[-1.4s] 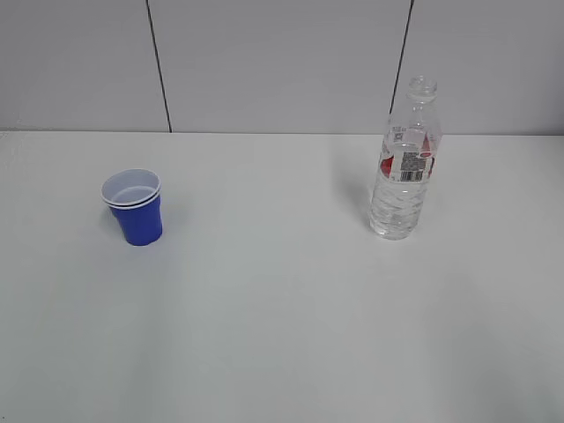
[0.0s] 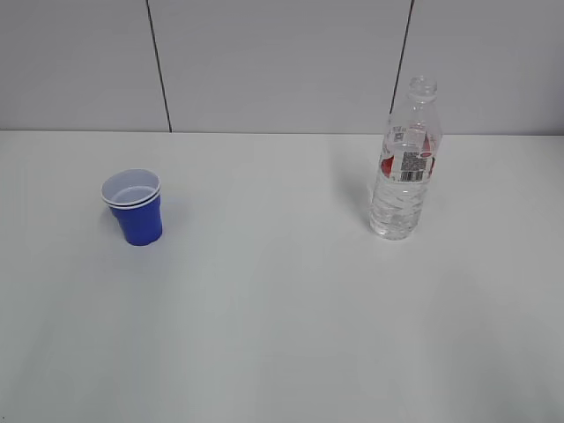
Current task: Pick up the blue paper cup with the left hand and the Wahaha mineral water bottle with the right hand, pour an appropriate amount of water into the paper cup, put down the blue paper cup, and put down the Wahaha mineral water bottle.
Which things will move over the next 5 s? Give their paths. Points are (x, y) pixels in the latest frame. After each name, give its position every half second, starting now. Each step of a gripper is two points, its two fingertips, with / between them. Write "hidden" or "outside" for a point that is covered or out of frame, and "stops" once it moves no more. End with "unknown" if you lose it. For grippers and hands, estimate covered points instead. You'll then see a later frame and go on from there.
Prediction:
robot's left gripper: outside outside outside outside outside (12, 77)/(59, 81) (40, 93)/(85, 100) (53, 147)/(95, 150) (59, 166)/(101, 169) (58, 181)/(108, 185) (95, 222)/(138, 231)
robot's right gripper: outside outside outside outside outside outside outside (547, 95)/outside (489, 136)/(542, 125) (473, 129)/(525, 114) (469, 124)/(520, 108)

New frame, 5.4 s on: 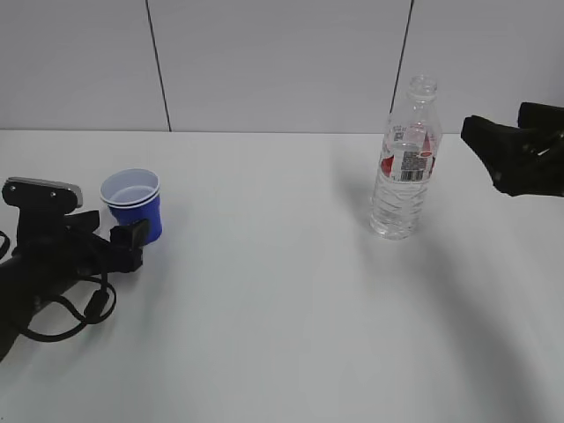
blue paper cup: (134, 206) (134, 203) (134, 202) (134, 201) (135, 199) (136, 197) stops
robot's left gripper: (100, 220)/(143, 226) (108, 217)/(150, 223) (119, 208)/(159, 215) (121, 208)/(161, 214) (125, 198)/(164, 203) (128, 206)/(166, 211) (128, 205)/(167, 211) stops

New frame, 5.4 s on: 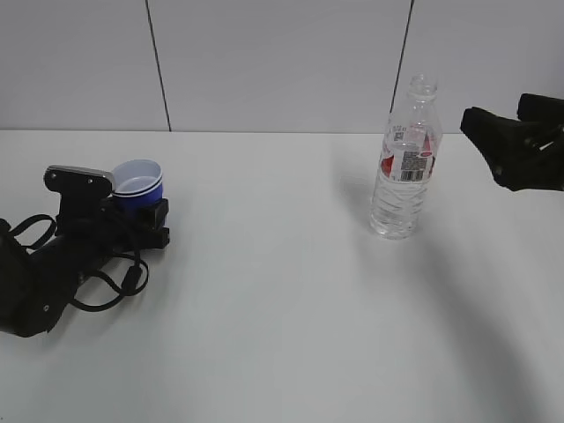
blue paper cup: (138, 195) (150, 190) (143, 160) (139, 151) (136, 148) (148, 169) stops
robot's left gripper: (134, 202)/(164, 206) (147, 196)/(176, 203) (140, 162)/(172, 174) (143, 150)/(173, 172) (139, 145)/(168, 169) (155, 166)/(180, 194) stops
robot's right gripper: (468, 116)/(519, 99) (467, 116)/(518, 100) (467, 113)/(518, 96) (472, 91)/(524, 74) (488, 77)/(542, 61) (425, 101)/(473, 75) (414, 134)/(459, 122) (413, 153)/(459, 139) (400, 170)/(447, 157) (407, 185)/(454, 175) (392, 189)/(437, 180)

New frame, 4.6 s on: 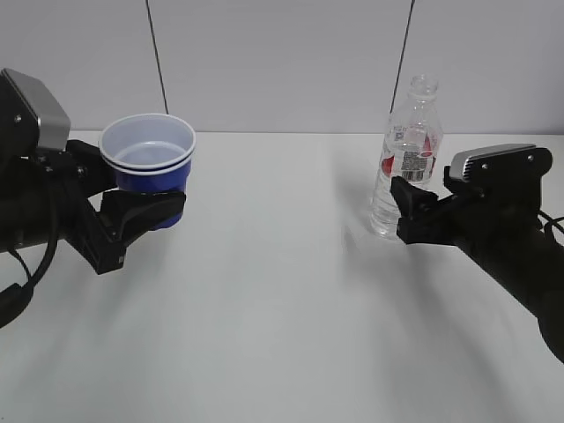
robot's left gripper: (155, 167)/(180, 195) (154, 167)/(180, 195) (154, 167)/(180, 195) (154, 167)/(180, 195) (153, 165)/(179, 193) (153, 165)/(179, 192) (153, 165)/(179, 192) (153, 165)/(179, 192) (153, 165)/(179, 192) (153, 165)/(179, 192) (145, 166)/(173, 185)
robot's right gripper: (397, 184)/(443, 173) (404, 188)/(450, 181) (396, 190)/(442, 183) (385, 181)/(435, 172) (386, 168)/(436, 162) (379, 165)/(427, 159) (378, 166)/(424, 161) (375, 170)/(419, 165) (373, 166)/(415, 161) (377, 166)/(411, 162) (377, 167)/(412, 163)

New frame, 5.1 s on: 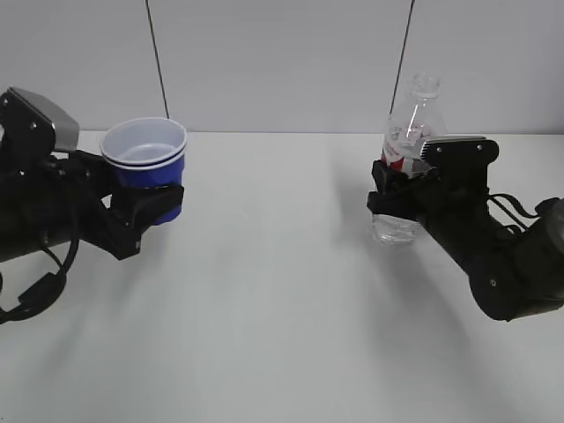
blue paper cup: (146, 171) (199, 183) (237, 189) (264, 191) (291, 193) (300, 194) stops
clear plastic water bottle: (409, 163) (433, 116) (432, 91) (413, 83) (393, 75) (386, 73) (382, 73) (377, 74) (372, 76) (369, 78) (367, 80)
robot's left gripper: (150, 169)/(178, 188) (189, 172)/(213, 187) (258, 183)/(273, 206) (308, 191)/(323, 218) (303, 196)/(319, 219) (312, 185)/(327, 209) (316, 198)/(329, 224) (309, 199)/(323, 224) (306, 191)/(321, 215) stops
robot's right gripper: (381, 167)/(416, 162) (406, 113)/(445, 108) (423, 77)/(463, 66) (399, 52)/(433, 24) (376, 82)/(401, 48) (372, 77)/(394, 40) (369, 80)/(387, 41) (368, 77)/(383, 38) (367, 78)/(380, 39) stops

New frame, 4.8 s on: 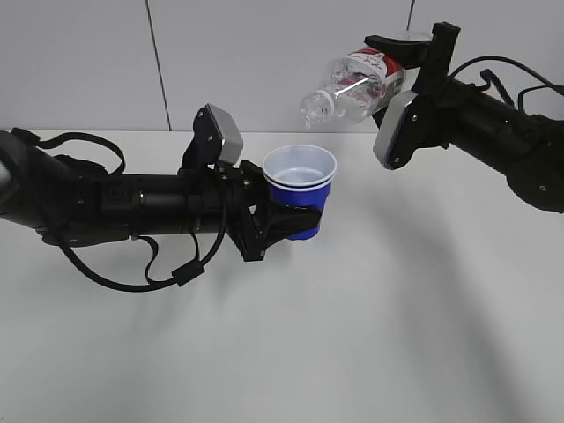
blue paper cup: (299, 192) (300, 196) (301, 200) (302, 204) (302, 204) (302, 205) (302, 205) (302, 205) (302, 205) (302, 205) (300, 190)
robot's left gripper: (306, 191)/(321, 215) (307, 195)/(322, 220) (309, 201)/(322, 227) (309, 202)/(322, 228) (309, 202)/(322, 228) (309, 202)/(322, 229) (309, 203)/(322, 229) (309, 204)/(322, 230) (309, 204)/(322, 230) (309, 204)/(322, 230) (308, 191)/(323, 215)

